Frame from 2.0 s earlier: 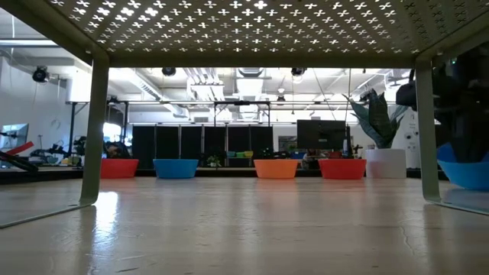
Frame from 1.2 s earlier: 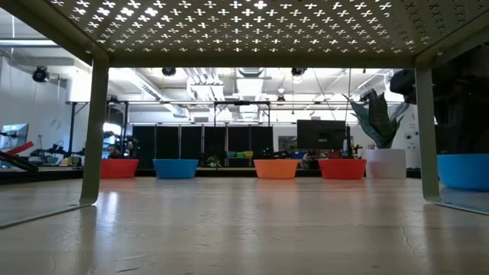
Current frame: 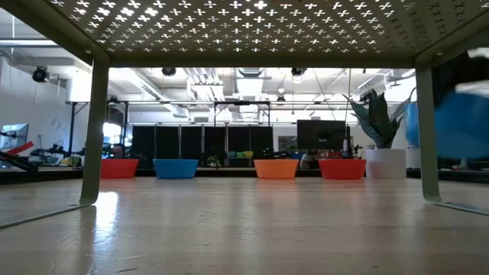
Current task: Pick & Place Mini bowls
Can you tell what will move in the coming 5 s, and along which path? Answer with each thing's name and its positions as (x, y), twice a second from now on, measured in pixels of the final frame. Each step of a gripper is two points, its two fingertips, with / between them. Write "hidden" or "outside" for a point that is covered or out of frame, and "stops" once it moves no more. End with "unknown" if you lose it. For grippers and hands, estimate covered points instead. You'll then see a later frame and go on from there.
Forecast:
blue mini bowl: (454, 125) (433, 55) (396, 11) hidden hidden hidden hidden hidden hidden hidden hidden
right gripper: (451, 122)/(457, 119) (432, 50)/(439, 49) (397, 6)/(403, 5) outside outside outside outside outside outside outside outside

